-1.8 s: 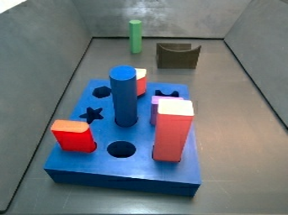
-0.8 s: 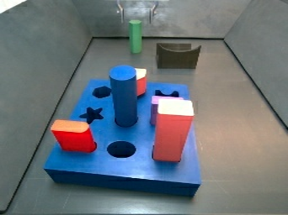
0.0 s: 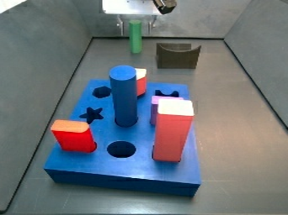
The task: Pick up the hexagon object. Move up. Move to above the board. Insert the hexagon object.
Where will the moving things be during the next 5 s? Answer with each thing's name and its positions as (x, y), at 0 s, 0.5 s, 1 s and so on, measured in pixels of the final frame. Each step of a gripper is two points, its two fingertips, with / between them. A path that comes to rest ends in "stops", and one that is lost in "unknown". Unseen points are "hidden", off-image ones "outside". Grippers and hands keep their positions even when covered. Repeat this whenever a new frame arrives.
green hexagonal peg: (135, 36) (136, 36) (136, 35) (137, 30) (137, 20) (139, 8) (140, 0) hidden hidden hidden hidden
gripper: (149, 36)/(125, 35) (142, 35)/(132, 35) (144, 33)/(133, 33) (144, 31)/(133, 31) (143, 19)/(132, 19) (146, 3)/(134, 4) outside outside outside outside outside

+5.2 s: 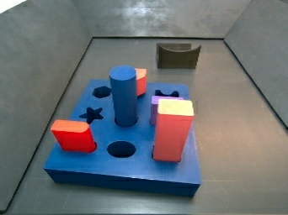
green hexagonal peg: hidden hidden (134, 0) (118, 5) (116, 29) (113, 43) (106, 53) (99, 62) (95, 69) (96, 70) (97, 70)
gripper: outside outside outside (131, 1)/outside (127, 31)/(109, 26) (122, 46)/(108, 40) (100, 51)/(88, 44) (102, 66)/(92, 58) (103, 76)/(93, 68) (105, 75)/(97, 67) (102, 74)/(93, 66)

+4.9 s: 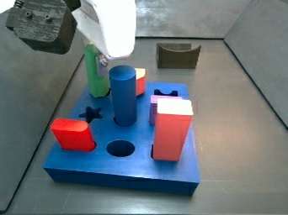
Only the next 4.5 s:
green hexagonal peg: (97, 70) (97, 70) (97, 70) (95, 70) (93, 70) (91, 71) (89, 71) (90, 71) (95, 72) (100, 73)
gripper: (104, 74)/(96, 66) (99, 74)/(89, 66) (104, 75)/(95, 67) (101, 74)/(93, 66) (102, 74)/(93, 66) (100, 74)/(91, 66) (97, 74)/(90, 66) (98, 73)/(92, 64) (102, 75)/(96, 66) (109, 82)/(104, 73)

